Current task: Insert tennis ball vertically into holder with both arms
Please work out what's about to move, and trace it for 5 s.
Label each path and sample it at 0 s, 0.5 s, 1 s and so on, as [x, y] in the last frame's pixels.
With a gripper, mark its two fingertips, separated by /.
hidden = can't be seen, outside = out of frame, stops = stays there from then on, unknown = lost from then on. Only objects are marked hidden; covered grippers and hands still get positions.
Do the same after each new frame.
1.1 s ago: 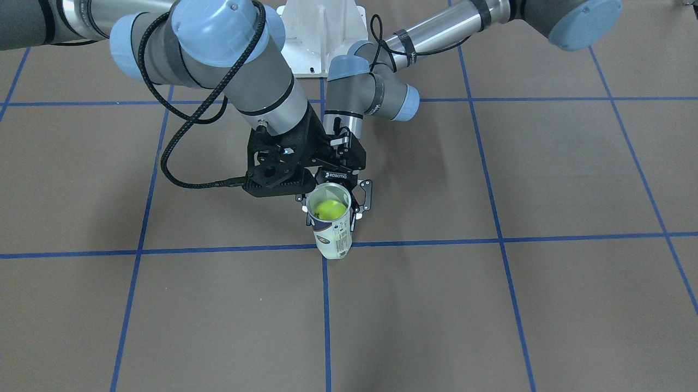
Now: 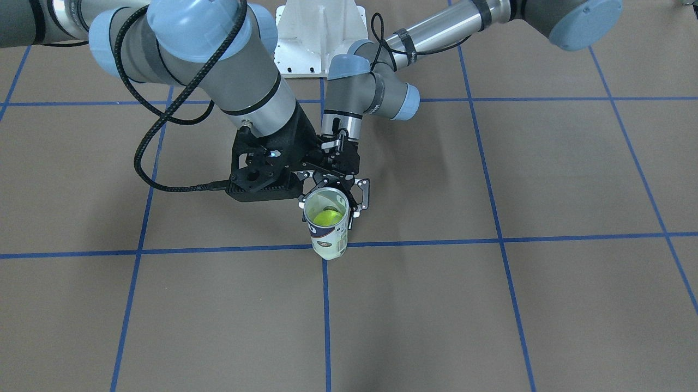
robot's left gripper: [347, 228]/[306, 220] [354, 215]/[315, 206] [377, 172]/[338, 160] [452, 173]/[408, 162] [579, 195]/[526, 184] [697, 189]/[647, 173] outside outside outside outside outside
robot's right gripper: [346, 186]/[296, 190] [332, 188]/[280, 191] [289, 192]/[236, 193] [175, 214]/[125, 215] [46, 239]/outside outside outside outside outside outside outside

